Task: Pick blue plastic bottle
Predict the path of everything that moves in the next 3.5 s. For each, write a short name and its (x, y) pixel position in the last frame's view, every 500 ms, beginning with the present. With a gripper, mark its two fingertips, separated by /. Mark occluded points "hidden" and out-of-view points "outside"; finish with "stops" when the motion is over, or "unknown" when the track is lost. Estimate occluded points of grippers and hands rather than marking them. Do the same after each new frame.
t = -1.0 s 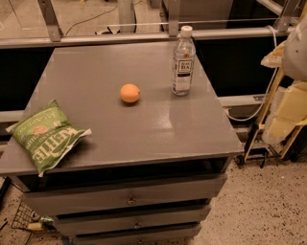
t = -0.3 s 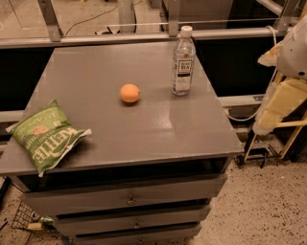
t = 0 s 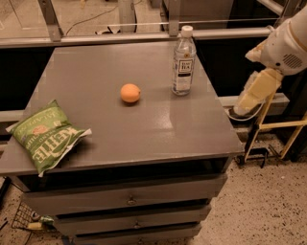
clear plastic bottle: (184, 63) (184, 63) (184, 63) (184, 63) (184, 63) (183, 60) (186, 51) (190, 44)
robot gripper: (238, 111)/(247, 56) (212, 89)/(225, 44) (196, 79)/(211, 37) (186, 76)/(199, 37) (179, 75)/(191, 37) (177, 69)/(186, 46) (180, 62)/(189, 38) (184, 56)/(192, 31)

